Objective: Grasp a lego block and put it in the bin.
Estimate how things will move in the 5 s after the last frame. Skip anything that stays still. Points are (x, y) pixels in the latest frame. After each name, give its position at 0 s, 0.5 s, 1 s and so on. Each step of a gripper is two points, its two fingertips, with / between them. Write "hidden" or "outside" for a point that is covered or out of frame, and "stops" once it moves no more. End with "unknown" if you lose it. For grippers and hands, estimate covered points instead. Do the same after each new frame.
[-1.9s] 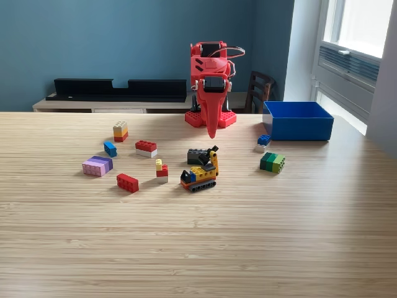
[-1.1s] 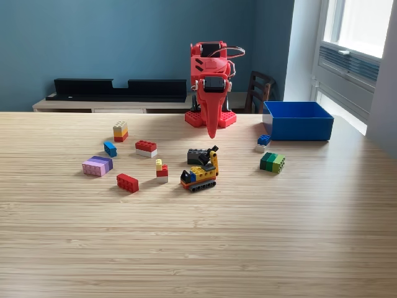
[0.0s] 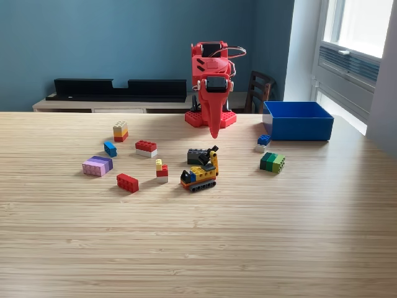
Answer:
gripper: (215, 139)/(215, 139) (203, 112)/(202, 104) (173, 102)/(165, 91) (163, 121)/(148, 116) (169, 141)/(158, 143) (167, 149)/(155, 155) (168, 166)/(158, 175) (169, 174)/(159, 185) (167, 181)/(160, 188) (167, 180)/(164, 183) (168, 179)/(165, 181)

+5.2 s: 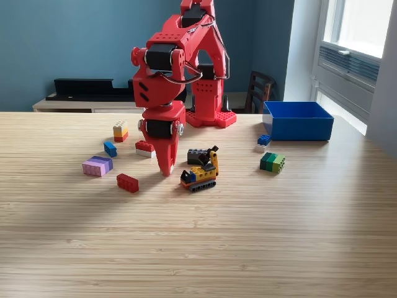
yellow, red and white lego stack: (166, 165) hidden (271, 97) (300, 88) (301, 87) hidden hidden hidden hidden hidden hidden
gripper: (171, 172)/(169, 175) (184, 140)/(183, 143) (270, 107)/(274, 108) (298, 95)/(303, 96) (297, 94)/(310, 96) (296, 94)/(298, 95) (252, 110)/(252, 110) (203, 118)/(203, 118) (203, 125)/(203, 125) (199, 126)/(199, 126) (154, 127)/(154, 127)

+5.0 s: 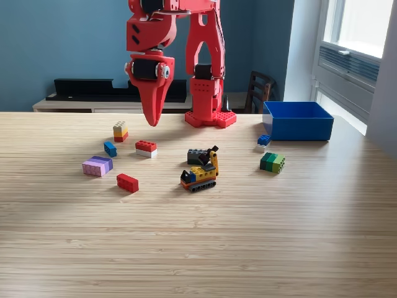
red and white lego block: (146, 149) (146, 149) (146, 149) (146, 149) (146, 149) (149, 148) (175, 139) (231, 118) (288, 96) (302, 88) (305, 86)
gripper: (154, 127)/(154, 127) (143, 126)/(143, 126) (146, 127)/(146, 127) (147, 130)/(136, 137) (149, 146)/(136, 154) (148, 153)/(144, 155) (153, 141)/(150, 143) (208, 123)/(208, 125) (287, 103)/(292, 104) (306, 90)/(311, 90) (301, 92)/(306, 93)

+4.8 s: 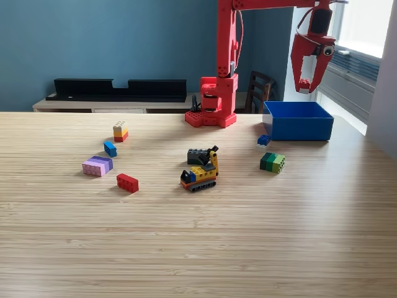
gripper: (301, 92)/(306, 93) (301, 93)/(318, 95) (297, 97)/(298, 97) (241, 112)/(241, 112) (213, 114)/(213, 114) (210, 114)/(210, 114) (230, 114)/(230, 114) (255, 123)/(271, 127) (253, 139)/(274, 146) (262, 151)/(284, 159) (262, 159)/(285, 169)

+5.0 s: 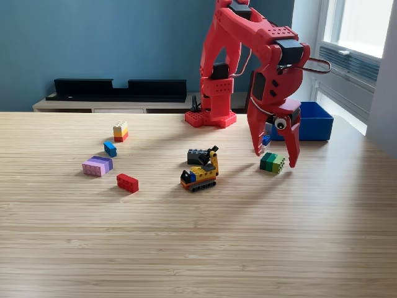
green striped lego block: (272, 163) (276, 164) (282, 157) (300, 128) (324, 109) (316, 101) (314, 100) (303, 119) stops
gripper: (262, 159)/(285, 169) (270, 169)/(283, 174) (275, 162)/(287, 167) (295, 127)/(307, 132) (320, 107)/(333, 110) (307, 103)/(318, 106) (305, 102)/(317, 104) (305, 102)/(320, 105) (306, 107)/(306, 107) (234, 120)/(234, 120) (211, 118)/(211, 118)

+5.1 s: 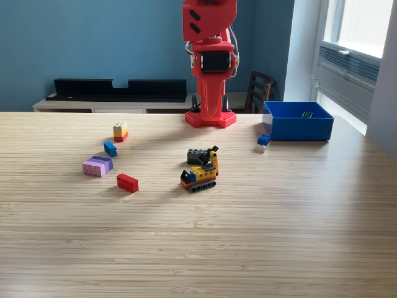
gripper: (212, 118)/(212, 118) (202, 118)/(202, 118) (180, 118)/(180, 118) (165, 117)/(165, 117) (163, 116)/(163, 116) (152, 116)/(152, 116) (169, 123)/(169, 123) (245, 129)/(245, 129) (290, 131)/(292, 132) (284, 117)/(301, 121) (263, 114)/(284, 117)

